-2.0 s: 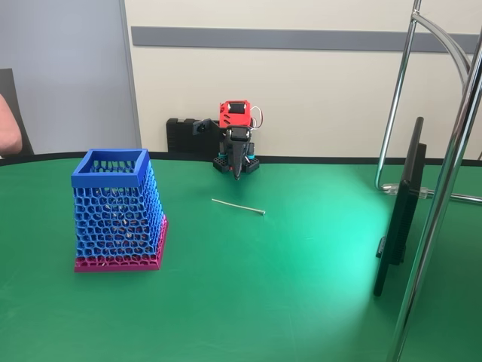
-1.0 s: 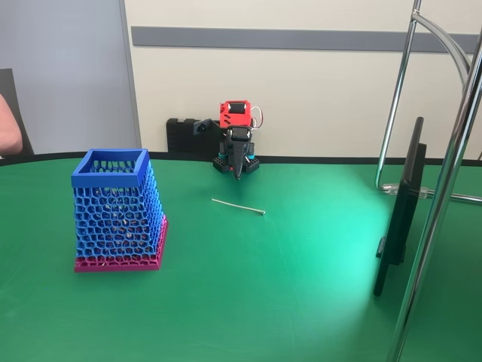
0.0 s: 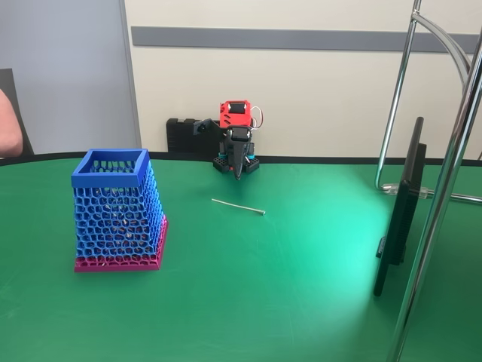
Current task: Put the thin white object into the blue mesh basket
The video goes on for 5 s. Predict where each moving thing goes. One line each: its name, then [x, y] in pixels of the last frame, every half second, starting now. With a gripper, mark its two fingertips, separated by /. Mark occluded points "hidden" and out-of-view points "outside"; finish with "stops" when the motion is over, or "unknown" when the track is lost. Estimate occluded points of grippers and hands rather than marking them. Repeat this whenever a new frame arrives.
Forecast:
thin white stick with a rounded head: [239, 207] [239, 207] [239, 207] [239, 207] [239, 207] [239, 207] [239, 207] [239, 207] [238, 208] [237, 201] [237, 181]
gripper: [238, 181]/[238, 181] [238, 181]/[238, 181] [238, 181]/[238, 181] [242, 184]/[241, 183] [256, 192]/[254, 194] [261, 203]/[257, 207] [261, 208]/[257, 213] [261, 211]/[258, 215] [261, 212]/[260, 214] [262, 211]/[261, 212] [270, 205]/[270, 206]

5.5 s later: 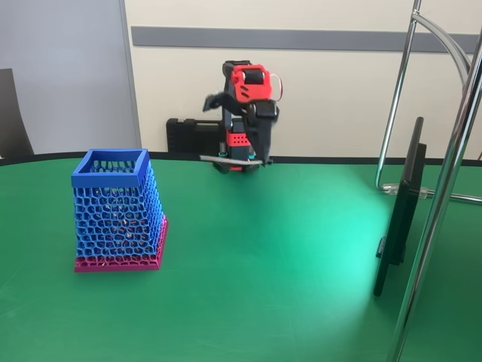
thin white stick with a rounded head: [236, 161] [182, 117] [132, 136] [121, 150] [119, 167] stops
gripper: [266, 166]/[266, 165] [203, 113]/[203, 112] [146, 131]/[145, 131] [134, 143]/[117, 135] [113, 127]/[98, 118] [145, 110]/[132, 96] [214, 115]/[210, 100] [230, 151]/[229, 141] [230, 169]/[230, 168] [234, 179]/[234, 179] [238, 181]/[238, 181]

